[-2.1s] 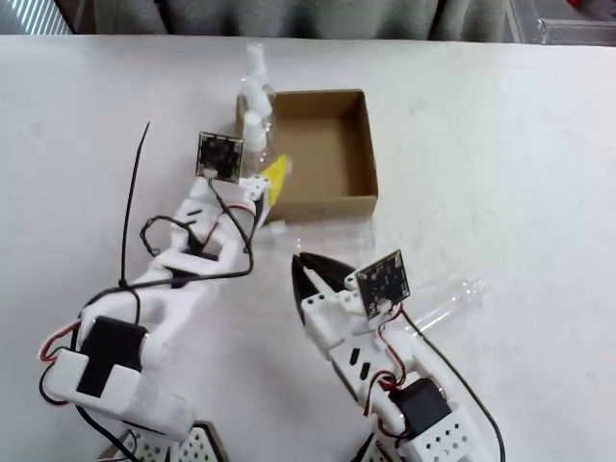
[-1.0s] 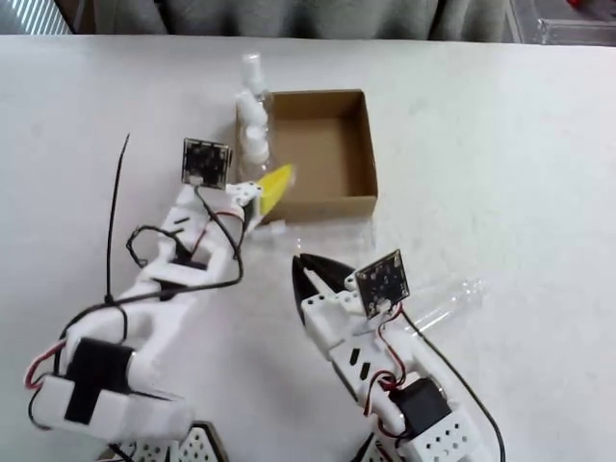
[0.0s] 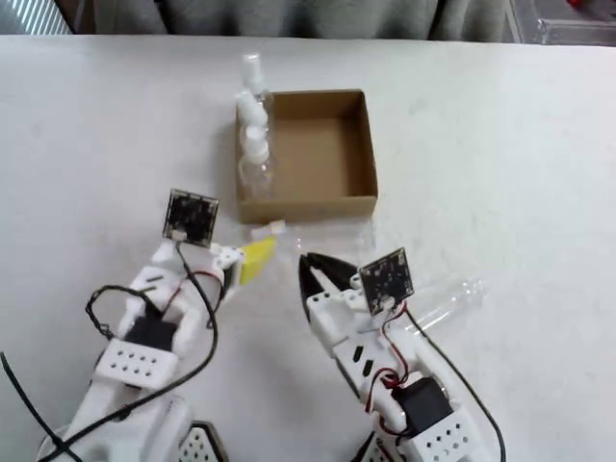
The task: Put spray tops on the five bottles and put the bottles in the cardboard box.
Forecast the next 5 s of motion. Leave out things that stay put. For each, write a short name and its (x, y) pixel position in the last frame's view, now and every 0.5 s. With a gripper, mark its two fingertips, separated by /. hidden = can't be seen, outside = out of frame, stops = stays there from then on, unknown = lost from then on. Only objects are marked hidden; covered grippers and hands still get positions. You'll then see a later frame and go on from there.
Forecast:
left gripper: (209, 219)/(275, 239) (189, 247)/(256, 265) (184, 260)/(239, 279) (190, 270)/(202, 276) (191, 272)/(200, 277) (191, 272)/(200, 277) (191, 272)/(200, 277) (189, 272)/(199, 277) (181, 271)/(191, 276) stops
right gripper: (301, 255)/(308, 253) (363, 233)/(369, 232) (387, 226)/(396, 225) (389, 270)/(400, 260) (376, 301)/(378, 281) (368, 313)/(366, 293) (368, 306)/(367, 289) (368, 282)/(370, 267) (364, 234)/(377, 223) (329, 248)/(343, 238) (295, 263)/(309, 253)

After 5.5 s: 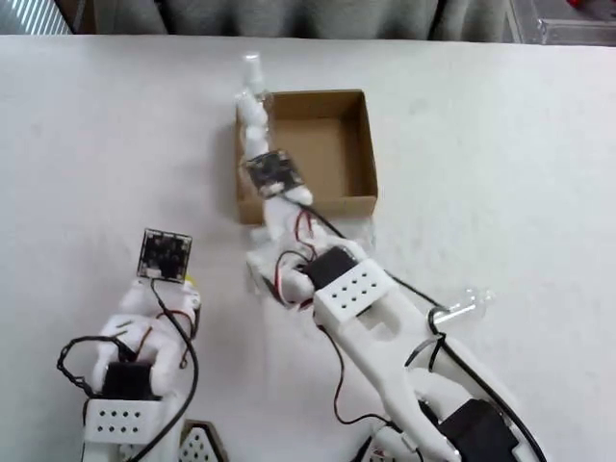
clear open bottle: (329, 237) (329, 237) (333, 237) (343, 237) (351, 235) (346, 234) (356, 232) (389, 227) (410, 222) (431, 217) (444, 213)
white spray top with tube: (279, 229) (279, 229) (281, 229) (287, 229) (293, 229) hidden hidden (297, 232) stops
left gripper: (178, 270)/(188, 275) (161, 262)/(171, 265) stops
right gripper: (260, 277)/(275, 268) (259, 274)/(282, 258) (267, 261)/(296, 242) (288, 253)/(317, 234) (315, 244)/(345, 228) (295, 256)/(325, 237) (297, 260)/(329, 240) (345, 243)/(380, 230) (369, 234)/(405, 223) (393, 224)/(431, 217) (400, 222)/(439, 215)

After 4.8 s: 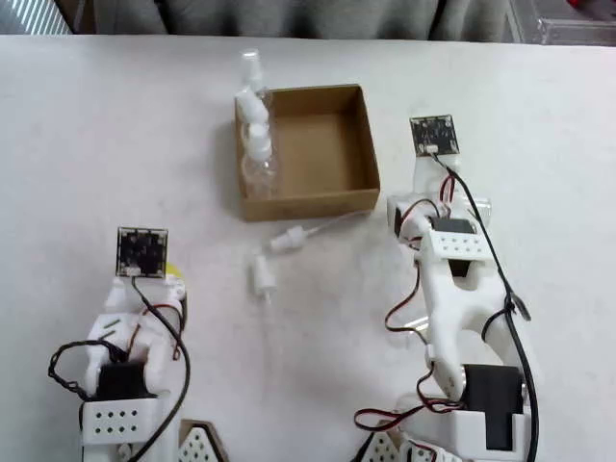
clear open bottle: (444, 214) (445, 213) (446, 211) (449, 190) (450, 186) (445, 199) (431, 214) (433, 220) stops
white spray top with tube: (298, 235) (298, 235) (298, 235) (296, 228) (296, 228) (296, 232) (294, 234) (285, 246) (281, 250) stops
right gripper: (408, 218)/(447, 213) (389, 227)/(427, 218) (392, 228)/(430, 218) (410, 202)/(449, 196) (407, 194)/(447, 194) (400, 211)/(439, 208) (381, 237)/(420, 232) (329, 297)/(363, 282) (314, 322)/(344, 296) (398, 286)/(424, 257) (412, 233)/(429, 198)

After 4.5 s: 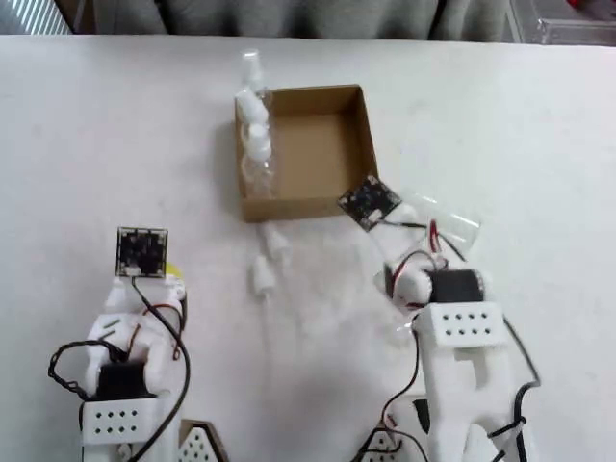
clear open bottle: (433, 220) (433, 220) (433, 220) (433, 220) (437, 220) (454, 220) (479, 229) (502, 256) (529, 284) hidden hidden
right gripper: (398, 286)/(424, 257) (412, 233)/(429, 198) (423, 219)/(434, 181) (422, 228)/(436, 190) (424, 231)/(439, 194) (437, 218)/(462, 191) (455, 212)/(490, 196) (473, 240)/(510, 226) (500, 259)/(539, 248) (486, 235)/(528, 232) (467, 214)/(513, 217)

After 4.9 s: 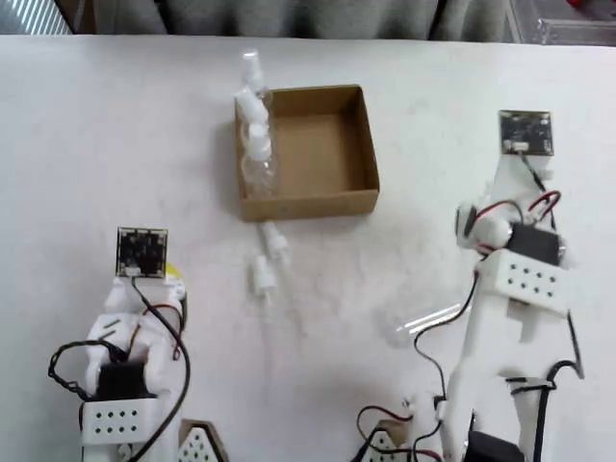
white spray top with tube: (264, 291) (264, 291) (264, 291) (264, 291) (264, 291) (264, 291) (264, 291) (264, 291) (259, 291) (251, 291) (249, 291)
left gripper: (159, 262)/(169, 265) (159, 262)/(169, 265) (160, 261)/(170, 264) (164, 246)/(174, 248) (183, 228)/(193, 231) (225, 248)/(246, 251) (243, 260)/(278, 264) (245, 266)/(278, 269) (245, 268)/(277, 270) (241, 268)/(283, 271) (239, 271)/(281, 277)
right gripper: (475, 217)/(520, 219) (439, 204)/(484, 207) (410, 193)/(457, 196) (411, 186)/(459, 189) (409, 187)/(456, 188) (399, 191)/(446, 192) stops

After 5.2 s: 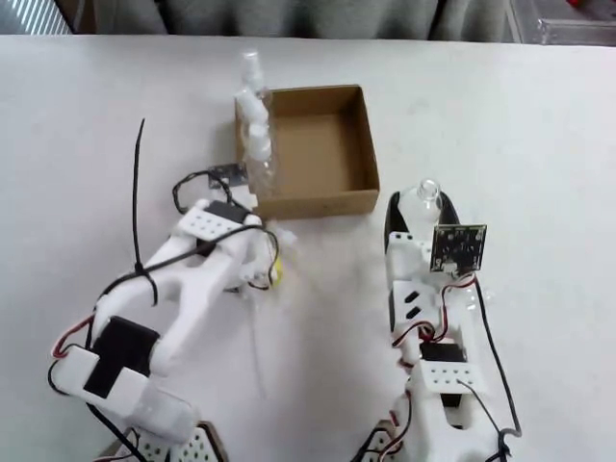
clear open bottle: (422, 215) (422, 215) (422, 215) (422, 215) (422, 215) (422, 215) (422, 202) (399, 187) (338, 203) (293, 237) (293, 244)
white spray top with tube: (249, 291) (250, 291) (244, 290) (245, 290) (244, 290) (245, 290) (236, 281) (213, 252) (189, 212) (140, 157) (130, 90)
left gripper: (239, 272)/(278, 280) (242, 270)/(272, 275) (234, 270)/(272, 274) (233, 272)/(276, 281) (234, 275)/(270, 287) (237, 275)/(269, 285) (227, 264)/(252, 268) (204, 237)/(228, 239) (177, 207)/(202, 204) (124, 156)/(157, 141) (106, 88)/(156, 73)
right gripper: (398, 192)/(444, 193) (398, 192)/(444, 193) (398, 192)/(444, 193) (398, 192)/(444, 193) (398, 192)/(444, 193) (398, 192)/(444, 193) (398, 179)/(445, 180) (372, 167)/(421, 163) (309, 189)/(356, 174) (262, 234)/(300, 206) (262, 242)/(300, 214)

